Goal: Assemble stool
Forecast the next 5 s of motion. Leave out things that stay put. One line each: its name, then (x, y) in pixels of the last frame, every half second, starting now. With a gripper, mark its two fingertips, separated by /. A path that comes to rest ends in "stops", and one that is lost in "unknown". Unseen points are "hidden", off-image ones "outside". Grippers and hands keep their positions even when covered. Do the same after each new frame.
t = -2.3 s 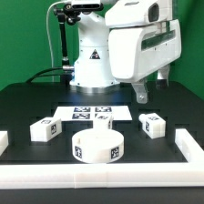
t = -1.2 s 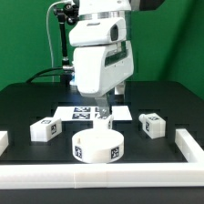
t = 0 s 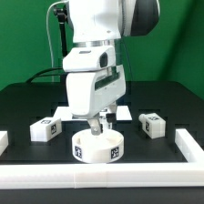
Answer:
round white stool seat: (98, 146) (98, 146) (98, 146) (97, 146) (96, 146) (100, 147) (126, 151) (142, 154) (152, 155) (157, 156) (156, 156)
robot gripper: (97, 134)/(111, 122) (98, 139)/(112, 126) (99, 145)/(113, 130) (101, 145)/(111, 133) (103, 140)/(108, 135) (106, 140)/(111, 135) (129, 145)/(132, 139) (143, 149)/(147, 140) (152, 152)/(158, 140) (156, 148)/(164, 134) (150, 127)/(162, 114)

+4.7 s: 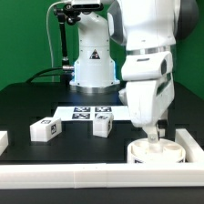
robot gripper: (154, 142)/(163, 128) (147, 116)/(162, 105) (145, 116)/(163, 105) (140, 115)/(172, 106) (138, 114)/(179, 107) (137, 115)/(179, 109) (136, 116)/(177, 111) (135, 116)/(176, 111) (136, 117)/(175, 113) (137, 119)/(175, 114) (140, 121)/(173, 117)

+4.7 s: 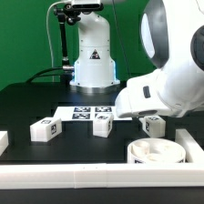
white stool leg: (153, 125) (154, 125) (154, 125) (155, 125) (156, 113) (158, 102) (164, 95) (168, 92) (174, 95) (176, 98) (175, 99)
robot gripper: (138, 119)/(175, 115) (141, 122)/(172, 118) (144, 125)/(169, 122) (147, 128)/(165, 125) (148, 118)/(168, 114) (150, 108)/(171, 104) (155, 100)/(177, 96) (161, 94)/(183, 89) (164, 92)/(189, 87) (166, 92)/(192, 86) (164, 91)/(191, 86)

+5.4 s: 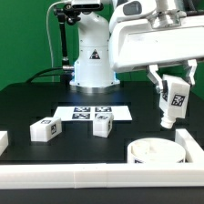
white stool leg: (174, 100) (158, 106) (169, 109) (170, 114) (175, 118) (178, 119) (178, 123) (177, 127) (174, 128) (171, 129) (171, 129)
robot gripper: (163, 91)/(190, 85) (146, 96)/(174, 91) (157, 101)/(185, 93) (157, 107)/(186, 98) (163, 112)/(190, 102) (165, 113)/(193, 103) (165, 117)/(193, 107) (165, 121)/(192, 111) (162, 124)/(191, 113) (155, 125)/(198, 111) (154, 124)/(197, 110)

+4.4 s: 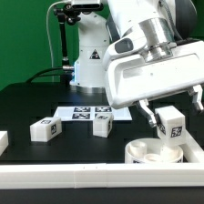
round white stool seat: (154, 156) (154, 156) (154, 156) (151, 156) (148, 156) (146, 156) (144, 156) stops
white stool leg: (171, 129) (171, 129) (170, 129) (169, 129) (168, 128) (166, 128) (164, 128) (160, 129) (152, 130) (149, 130) (149, 130)
robot gripper: (156, 125)/(198, 111) (154, 124)/(197, 110) (153, 123)/(196, 110) (154, 122)/(189, 111) (156, 121)/(182, 113) (153, 122)/(180, 113) (150, 123)/(177, 113) (144, 127)/(183, 113) (141, 105)/(185, 91) (142, 95)/(187, 83) (144, 93)/(188, 81)

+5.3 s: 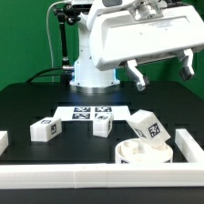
robot gripper: (144, 89)/(187, 78) (146, 92)/(186, 81) (153, 91)/(187, 79) (160, 90)/(189, 76) (166, 90)/(188, 76) (165, 96)/(170, 85) (163, 102)/(153, 95) (158, 111)/(146, 104) (157, 116)/(143, 108) (158, 116)/(144, 109) (159, 115)/(148, 111)

